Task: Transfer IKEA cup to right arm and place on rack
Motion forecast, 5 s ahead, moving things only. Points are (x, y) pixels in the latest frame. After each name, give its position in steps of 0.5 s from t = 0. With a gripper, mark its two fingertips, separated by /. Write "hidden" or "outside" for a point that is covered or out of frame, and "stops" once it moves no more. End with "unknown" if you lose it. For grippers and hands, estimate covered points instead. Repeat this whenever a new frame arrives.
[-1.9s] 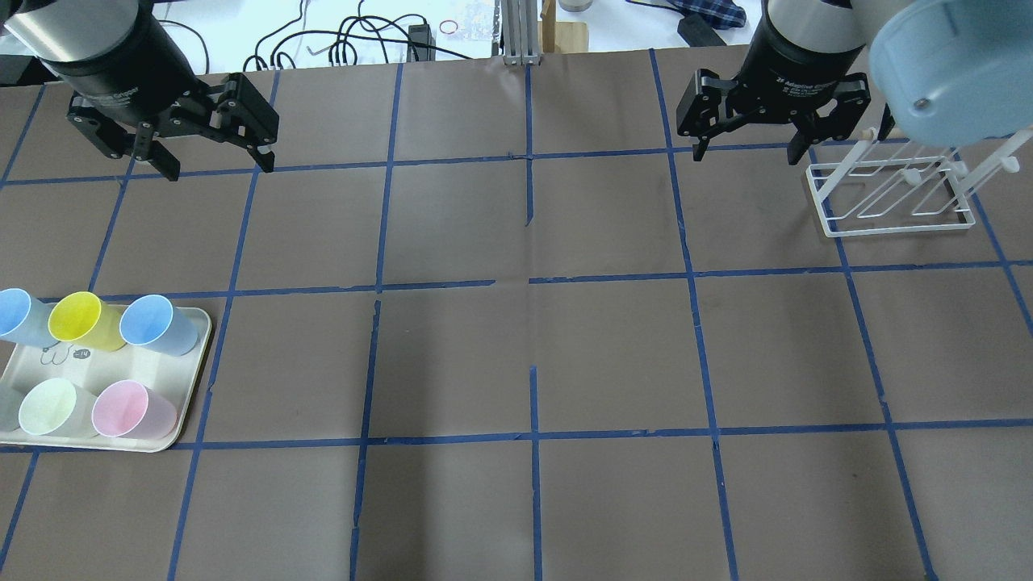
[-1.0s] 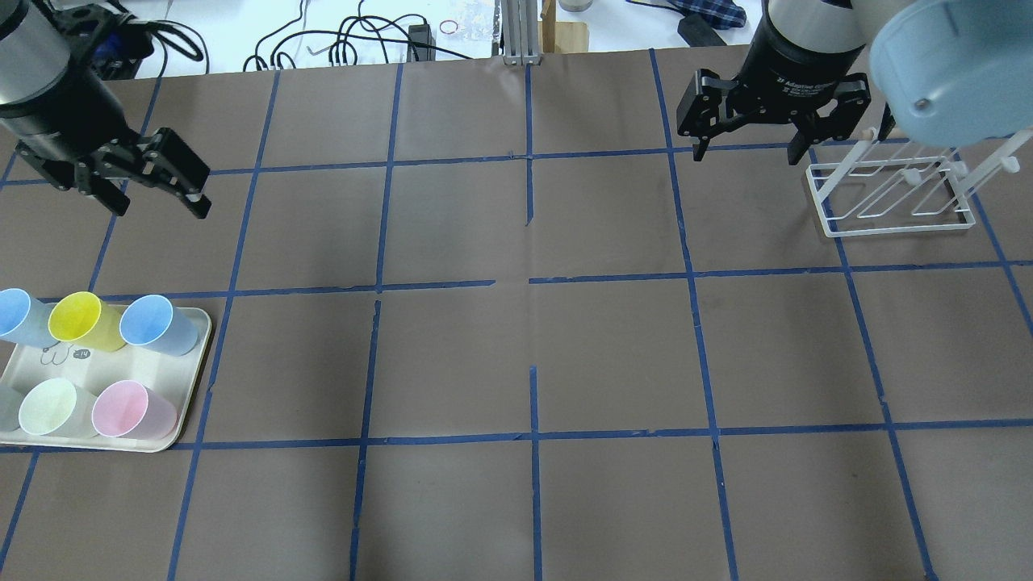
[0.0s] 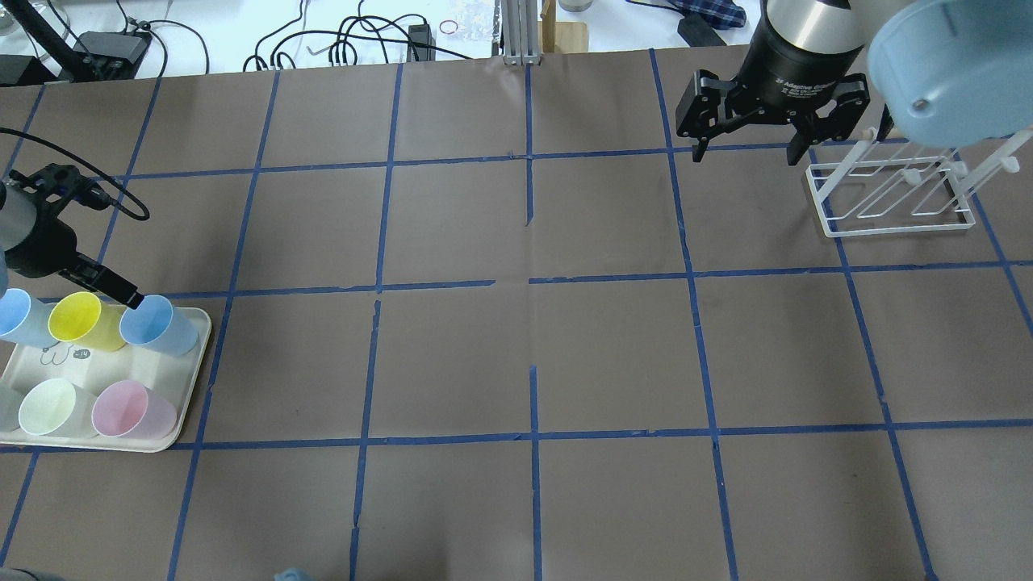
light blue cup: (160, 326) (160, 326) (160, 326) (160, 326) (160, 327) (153, 318) (191, 278) (285, 215) (379, 151) (474, 119) (567, 101)
robot's left gripper: (91, 280)/(137, 302) (106, 290)/(150, 312) (117, 300)/(156, 319) (128, 309)/(153, 322) (134, 318)/(138, 320) (124, 309)/(125, 309) (154, 272)/(155, 272) (259, 230)/(260, 229) (362, 172)/(362, 171) (452, 128)/(452, 126) (552, 142)/(551, 140)
robot's right gripper: (696, 157)/(784, 161) (696, 156)/(784, 161) (696, 156)/(784, 161) (696, 157)/(783, 162) (696, 157)/(784, 162) (697, 157)/(784, 161) (696, 155)/(783, 161) (695, 140)/(779, 154) (732, 92)/(807, 129) (743, 60)/(796, 129) outside/(738, 93)

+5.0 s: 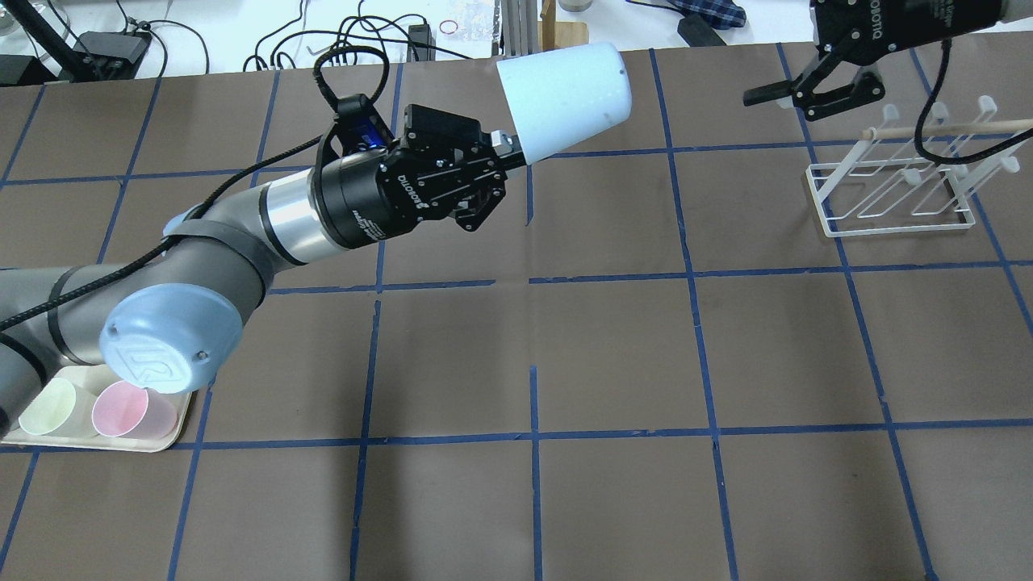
light blue cup: (565, 100) (602, 113) (613, 124) (627, 138) (628, 138) (630, 135) (631, 133) (636, 127) (678, 132) (750, 149) (822, 166)
robot's left gripper: (548, 141)/(548, 139) (587, 156)/(586, 153) (601, 168)/(600, 165) (610, 175)/(610, 173) (611, 175)/(610, 173) (611, 173)/(611, 171) (611, 170)/(611, 168) (607, 171)/(596, 138) (523, 176)/(497, 103) (471, 230)/(472, 171) (413, 253)/(444, 207)
robot's right gripper: outside/(741, 95) outside/(710, 107) (679, 15)/(692, 135) (659, 38)/(678, 155) (633, 55)/(658, 170) (623, 77)/(652, 184) (620, 83)/(643, 168) (624, 77)/(645, 160) (655, 55)/(674, 137) (707, 119)/(743, 178) (787, 154)/(837, 184)

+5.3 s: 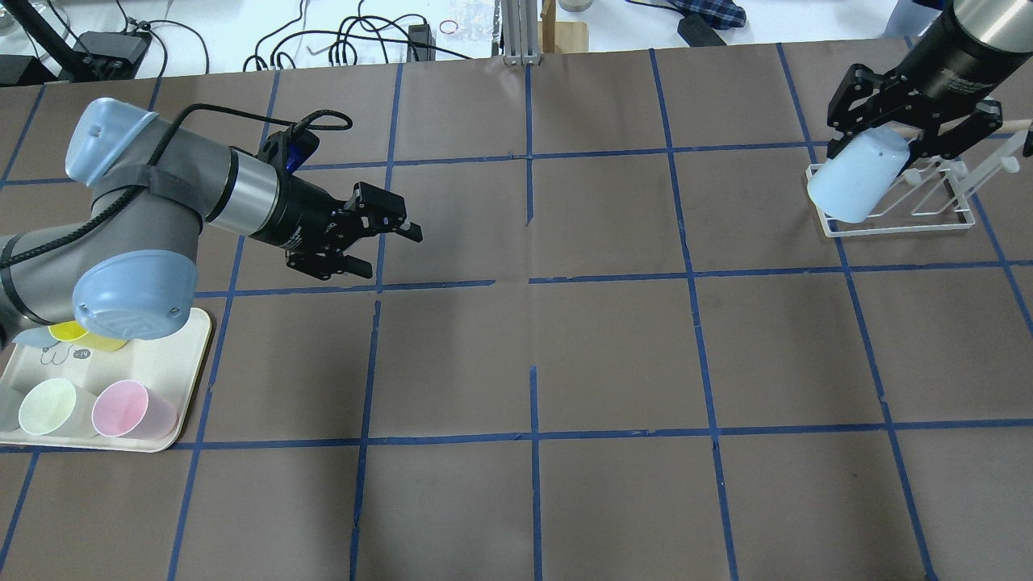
light blue cup: (859, 174) (903, 158) (942, 155) (938, 158) (910, 169) (892, 193) stops
robot's left gripper: (378, 268)/(422, 233) (304, 236)/(371, 221) (243, 210)/(322, 201) (223, 197)/(306, 190) (211, 194)/(295, 188) (198, 189)/(283, 182) stops
robot's right gripper: (825, 157)/(881, 175) (872, 147)/(931, 148) (907, 147)/(965, 145) (898, 146)/(953, 146) (879, 155)/(931, 155) (870, 147)/(941, 147) (870, 118)/(953, 115) (758, 140)/(847, 128) (703, 167)/(796, 157) (689, 164)/(781, 158) (685, 162)/(777, 156)

